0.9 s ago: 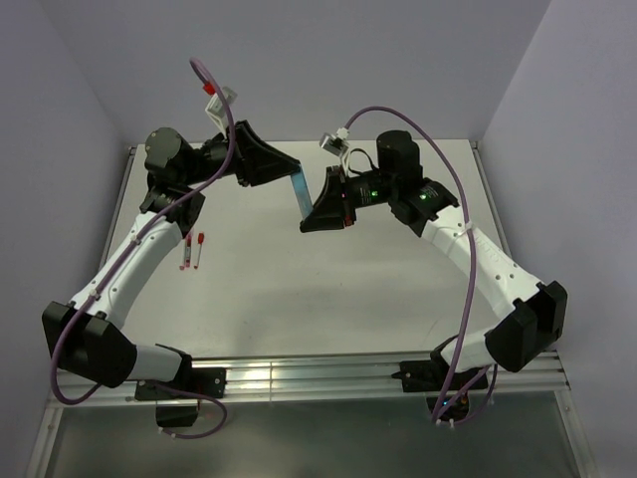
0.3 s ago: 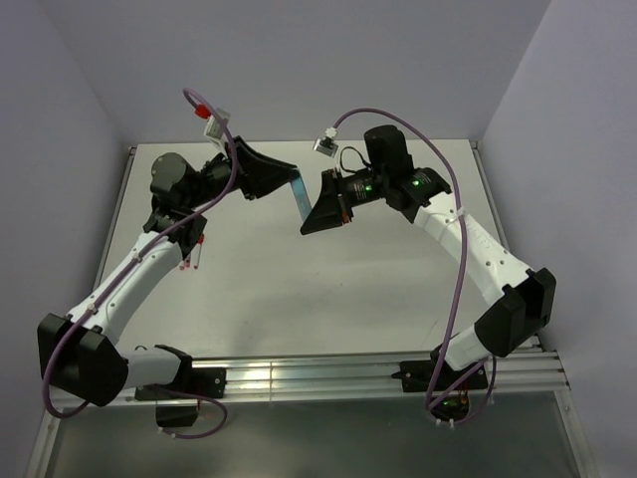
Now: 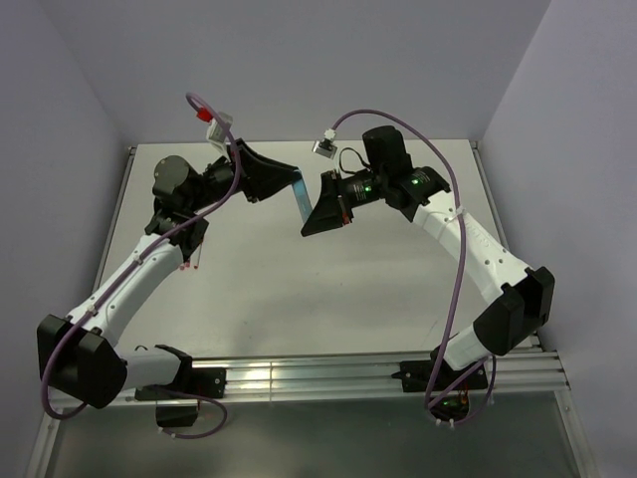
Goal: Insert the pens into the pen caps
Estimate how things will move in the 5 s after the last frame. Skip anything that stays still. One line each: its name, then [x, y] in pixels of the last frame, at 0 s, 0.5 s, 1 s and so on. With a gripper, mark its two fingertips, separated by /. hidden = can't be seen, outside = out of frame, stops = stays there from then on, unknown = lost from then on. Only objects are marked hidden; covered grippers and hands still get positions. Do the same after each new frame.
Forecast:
light blue highlighter with translucent cap: [303, 198] [302, 197] [298, 195] [256, 208] [226, 232] [214, 245] [210, 248] stops
robot's left gripper: [300, 174]/[302, 177] [298, 171]/[299, 173] [293, 163]/[294, 164] [255, 183]/[259, 184] [225, 214]/[229, 215] [215, 227]/[220, 228] [215, 230]/[220, 231] [211, 228]/[215, 228] stops
robot's right gripper: [301, 230]/[301, 228] [300, 226]/[302, 222] [301, 232]/[309, 218] [314, 243]/[327, 224] [318, 244]/[333, 225] [317, 245]/[332, 226] [317, 245]/[332, 226] [317, 246]/[332, 227] stops

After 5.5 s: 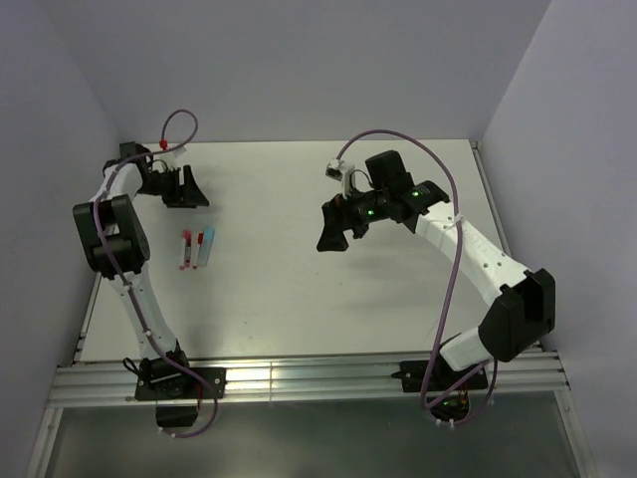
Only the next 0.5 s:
robot's left gripper: [196, 206]/[209, 203] [189, 167]/[217, 174]
robot's right gripper: [318, 247]/[334, 230] [349, 219]/[371, 205]

